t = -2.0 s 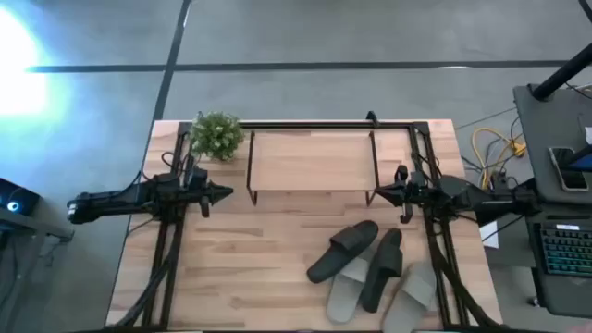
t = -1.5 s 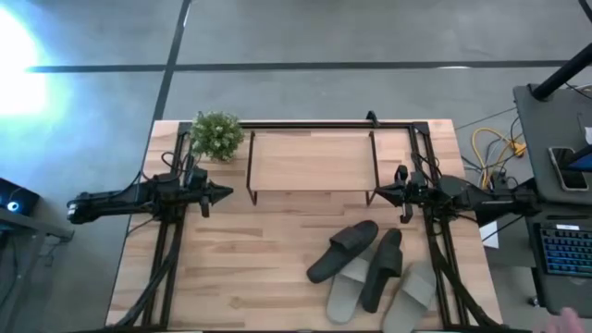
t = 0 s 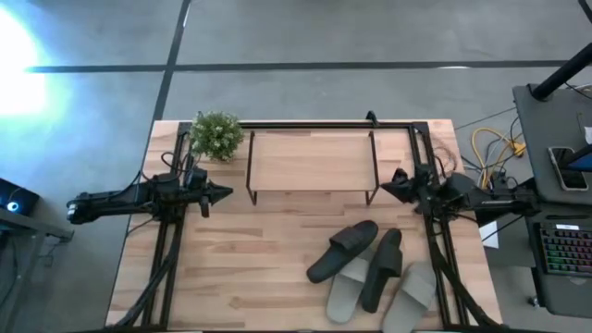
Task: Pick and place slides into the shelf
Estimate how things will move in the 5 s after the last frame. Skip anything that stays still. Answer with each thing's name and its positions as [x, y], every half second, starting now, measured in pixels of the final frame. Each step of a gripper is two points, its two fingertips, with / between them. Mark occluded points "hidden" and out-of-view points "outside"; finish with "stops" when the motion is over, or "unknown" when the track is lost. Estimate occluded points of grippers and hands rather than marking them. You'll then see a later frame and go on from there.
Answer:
black slide sandal: [382, 269] [382, 269] [382, 269] [382, 269] [382, 269] [382, 269] [382, 269] [382, 269] [382, 269] [379, 274] [374, 282]
robot's right gripper: [381, 185]/[381, 185] [397, 170]/[397, 170] [429, 151]/[429, 151] [335, 179]/[335, 179] [360, 230]/[360, 230] [399, 290]/[399, 290] [395, 299]/[395, 299] [395, 293]/[398, 292] [396, 275]/[409, 271] [399, 254]/[404, 253] [390, 265]/[390, 265]

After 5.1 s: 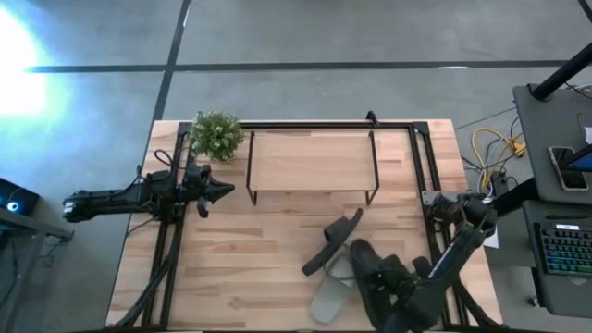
black slide sandal: [373, 284] [343, 263] [327, 192] [327, 164] [330, 168] stops
black slide sandal: [334, 241] [342, 250] stops
robot's left gripper: [235, 188]/[235, 188] [236, 186]/[236, 186] [236, 185]/[236, 185] [236, 185]/[236, 185] [236, 186]/[236, 186] [236, 186]/[236, 186] [233, 183]/[233, 183] [241, 189]/[241, 189] [238, 179]/[238, 179] [228, 172]/[228, 172] [229, 173]/[229, 173]
robot's right gripper: [389, 272]/[389, 272] [356, 241]/[356, 241] [341, 167]/[341, 167] [340, 153]/[341, 152] [338, 159]/[344, 155] [339, 186]/[346, 179] [353, 240]/[359, 234] [357, 252]/[365, 247] [348, 268]/[353, 263] [336, 248]/[341, 243] [346, 243]/[350, 239]

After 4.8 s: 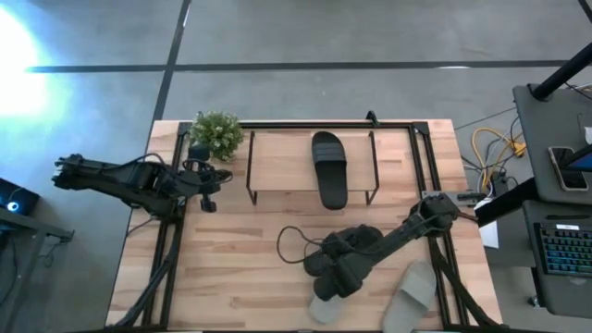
black slide sandal: [343, 251] [339, 252] [336, 254] [317, 226] [295, 189] [293, 167] [295, 161] stops
robot's left gripper: [229, 173]/[229, 173] [231, 173]/[231, 173] [232, 174]/[232, 174] [234, 176]/[234, 176] [227, 177]/[227, 177] [215, 164]/[215, 164] [219, 167]/[219, 167] [222, 170]/[222, 170] [239, 162]/[239, 162] [267, 151]/[267, 151] [272, 149]/[272, 149]
robot's right gripper: [344, 246]/[349, 241] [351, 239]/[351, 239] [346, 244]/[346, 244] [316, 219]/[316, 219] [292, 170]/[292, 170] [287, 151]/[287, 150] [294, 152]/[293, 146] [312, 150]/[313, 139] [352, 143]/[357, 142] [367, 168]/[367, 168] [367, 194]/[367, 194]

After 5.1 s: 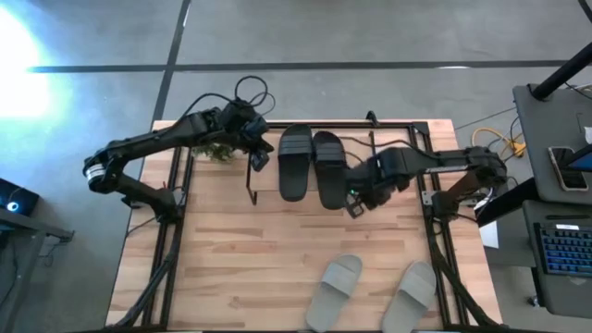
robot's left gripper: [272, 148]/[272, 148] [278, 149]/[278, 149] [278, 148]/[278, 148] [277, 150]/[277, 150] [274, 153]/[274, 153] [281, 153]/[281, 153] [268, 150]/[268, 150] [262, 188]/[262, 188] [251, 213]/[251, 213] [250, 238]/[250, 238] [243, 249]/[243, 249]
robot's right gripper: [369, 206]/[369, 206] [344, 216]/[344, 216] [338, 215]/[338, 214] [335, 200]/[335, 200] [344, 199]/[344, 199] [358, 191]/[358, 191] [364, 201]/[364, 201] [367, 253]/[372, 250] [356, 303]/[363, 295] [346, 305]/[353, 295] [335, 307]/[342, 297]

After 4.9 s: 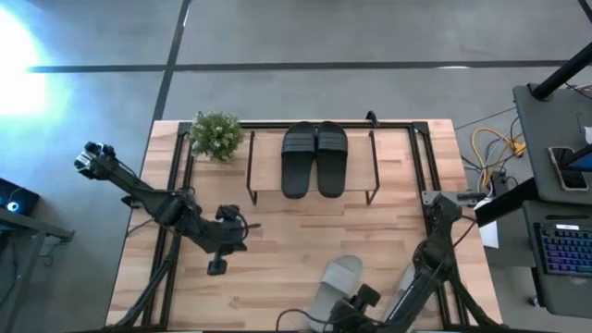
gray slide sandal: [335, 292] [335, 292] [335, 292] [332, 285] [314, 262] [309, 251] [305, 242] stops
robot's left gripper: [245, 249]/[245, 249] [236, 245]/[236, 245] [233, 243]/[233, 243] [232, 242]/[232, 242] [234, 237]/[234, 237] stops
robot's right gripper: [336, 308]/[343, 298] [334, 300]/[339, 289] [335, 285]/[340, 276] [340, 274]/[342, 267] [309, 242]/[309, 242] [303, 221]/[303, 219] [312, 237]/[314, 227] [326, 279]/[332, 267] [387, 331]/[393, 318] outside/[433, 330] [418, 304]/[430, 299]

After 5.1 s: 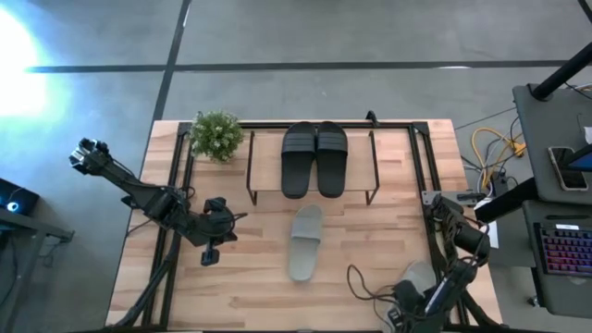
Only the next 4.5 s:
gray slide sandal: [410, 300] [405, 298] [344, 266] [328, 249] stops
robot's left gripper: [236, 239]/[236, 239] [237, 238]/[237, 238] [237, 237]/[237, 237] [237, 237]/[237, 237] [237, 239]/[237, 239] [247, 263]/[247, 263] [257, 276]/[257, 276] [259, 273]/[259, 273] [259, 273]/[259, 273] [259, 280]/[259, 280]
robot's right gripper: [419, 302]/[431, 296] [413, 286]/[414, 285] [349, 249]/[349, 249] [336, 237]/[339, 232] [345, 257]/[352, 248] [370, 275]/[370, 275] [363, 262]/[363, 262] [349, 236]/[349, 236] [364, 238]/[364, 238] [345, 296]/[345, 296]

